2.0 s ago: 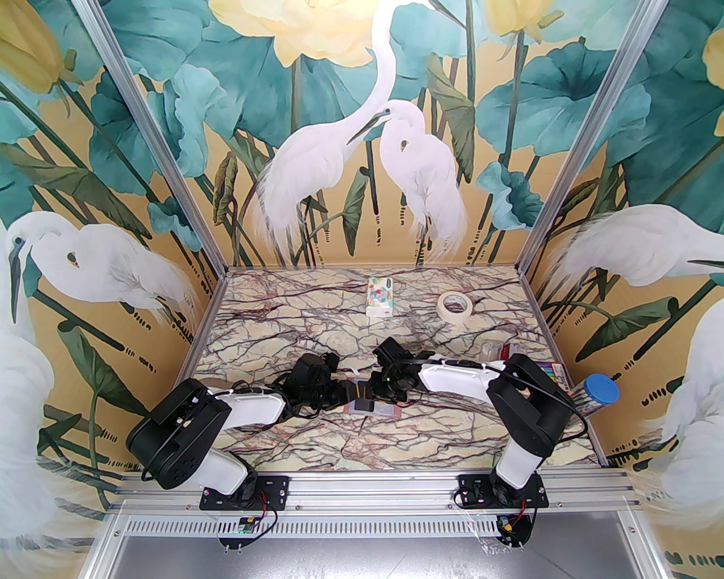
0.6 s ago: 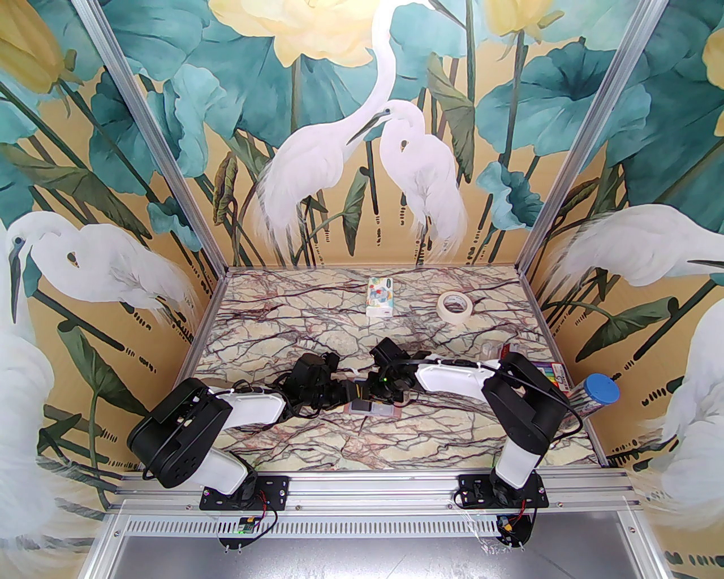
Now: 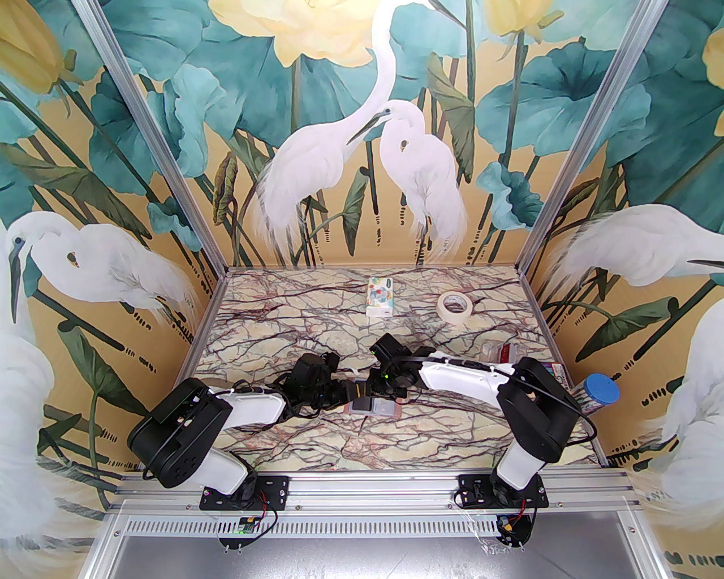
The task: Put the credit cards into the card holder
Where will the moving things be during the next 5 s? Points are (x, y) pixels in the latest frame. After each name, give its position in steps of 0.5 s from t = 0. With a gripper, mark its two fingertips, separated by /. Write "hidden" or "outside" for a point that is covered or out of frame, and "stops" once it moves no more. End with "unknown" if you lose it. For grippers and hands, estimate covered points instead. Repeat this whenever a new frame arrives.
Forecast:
black credit card: (362, 396) (362, 396) (361, 396) (361, 396) (361, 396) (361, 396) (363, 395) (376, 396) (384, 397) stops
left gripper: (355, 396)/(356, 392) (355, 396)/(356, 392) (355, 396)/(357, 392) (355, 396)/(359, 391) (354, 396)/(359, 390) (355, 397)/(360, 392) (360, 395)/(364, 389) (375, 393)/(378, 388) (386, 392)/(390, 388) (387, 388)/(390, 383) (383, 385)/(386, 379)
right gripper: (371, 391)/(368, 386) (370, 392)/(366, 387) (370, 393)/(366, 387) (370, 394)/(366, 388) (370, 394)/(366, 388) (370, 394)/(366, 388) (372, 391)/(369, 386) (388, 385)/(385, 379) (400, 382)/(396, 376) (422, 374)/(418, 369) (449, 364)/(444, 359)

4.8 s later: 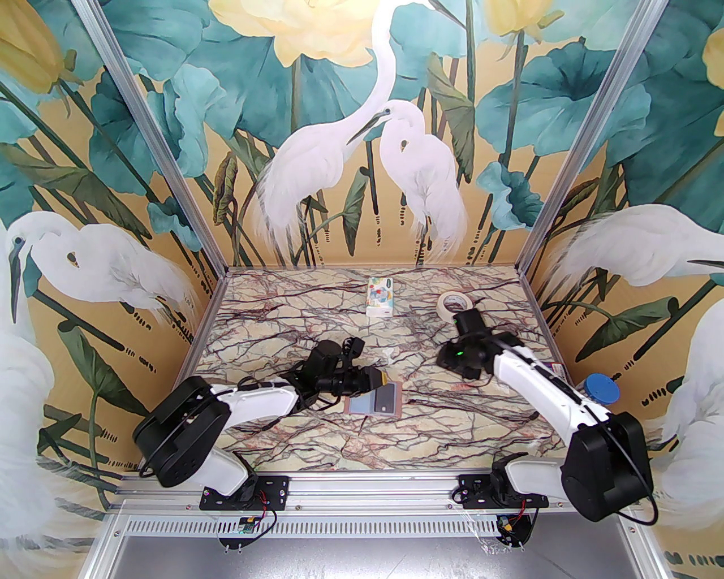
clear plastic card stand: hidden hidden (497, 357) (462, 356) (438, 356) (437, 356) (437, 356) (437, 356) (439, 356) (444, 356) (449, 356)
left gripper: (385, 383)/(388, 378) (381, 387)/(384, 382) (376, 391)/(380, 386) (373, 393)/(376, 389) (370, 394)/(374, 389) (368, 394)/(372, 390) stops
right gripper: (442, 365)/(438, 361) (459, 362)/(452, 358) (475, 358)/(467, 355) (443, 361)/(434, 359) (420, 362)/(411, 361) (426, 360)/(417, 358) (433, 357)/(424, 356) (437, 356)/(428, 354) (438, 357)/(429, 356) (443, 356)/(434, 355) (448, 355)/(439, 354)

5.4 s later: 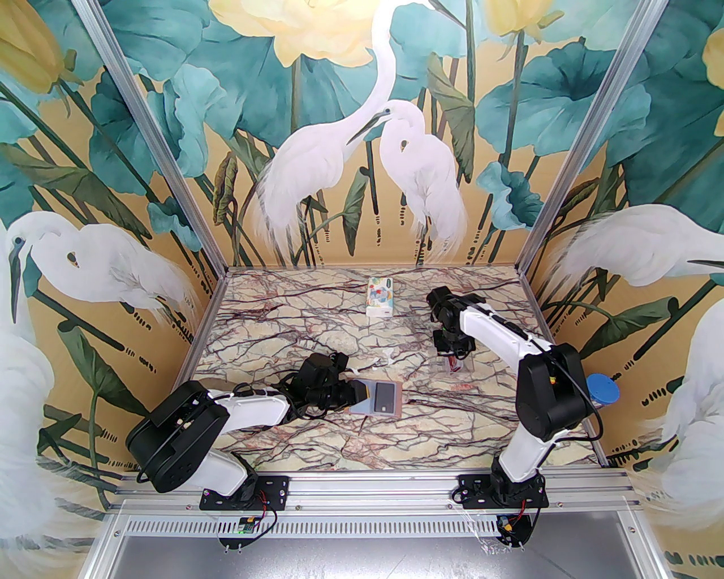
red credit card: (453, 357) (451, 353) (428, 340) (402, 329) (387, 341) (385, 344) (385, 355) (385, 361) (385, 362) (382, 361) (381, 378)
left gripper: (364, 395)/(368, 391) (365, 395)/(368, 390) (368, 387)/(371, 381) (377, 354)/(378, 346) (379, 356)/(380, 347) (378, 355)/(379, 348) (377, 361)/(377, 358) (377, 365)/(377, 363) (377, 368)/(377, 364) (348, 362)/(350, 355) (352, 384)/(354, 379)
right gripper: (450, 355)/(442, 354) (450, 353)/(445, 352) (432, 346)/(430, 344) (407, 338)/(406, 336) (394, 348)/(393, 346) (391, 352)/(390, 349) (393, 362)/(391, 360) (394, 365)/(393, 363) (393, 365)/(391, 363) (389, 363)/(388, 361) (387, 378)/(386, 376)

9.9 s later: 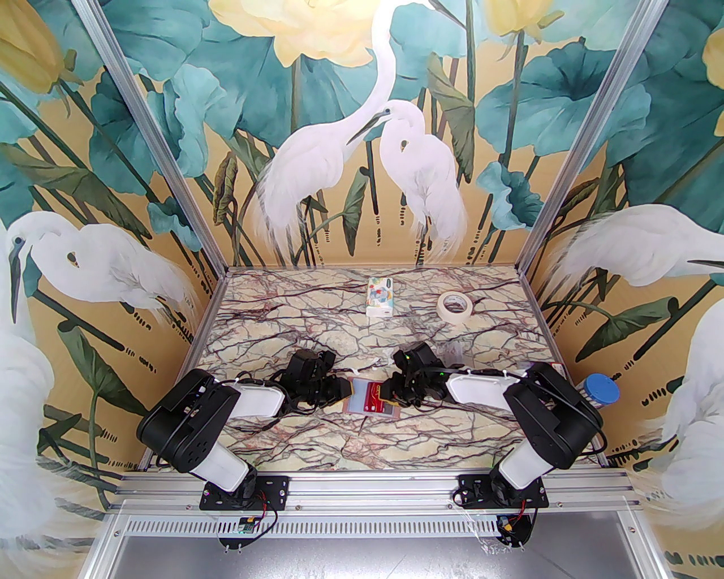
right gripper: (380, 395)/(378, 392) (378, 394)/(375, 391) (376, 394)/(373, 391) (375, 396)/(372, 392) (373, 396)/(370, 393) (368, 396)/(365, 393) (367, 395)/(364, 391) (367, 394)/(364, 390) (368, 392)/(364, 389) (391, 392)/(384, 391) (403, 394)/(395, 393)

